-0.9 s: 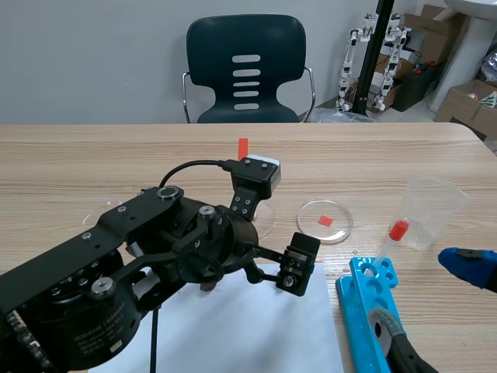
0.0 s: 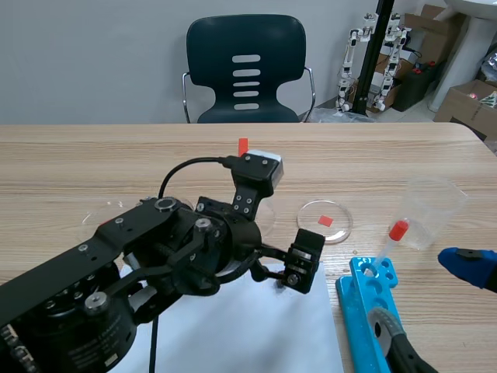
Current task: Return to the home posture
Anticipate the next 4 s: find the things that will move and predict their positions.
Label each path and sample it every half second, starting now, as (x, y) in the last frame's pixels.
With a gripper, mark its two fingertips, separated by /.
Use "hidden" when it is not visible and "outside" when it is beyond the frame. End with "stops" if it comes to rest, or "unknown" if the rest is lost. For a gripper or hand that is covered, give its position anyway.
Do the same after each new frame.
robot's left gripper: (246, 230)/(304, 247) (158, 183)/(215, 218) (79, 245)/(140, 308) (34, 255)/(101, 320) (10, 243)/(82, 303) stops

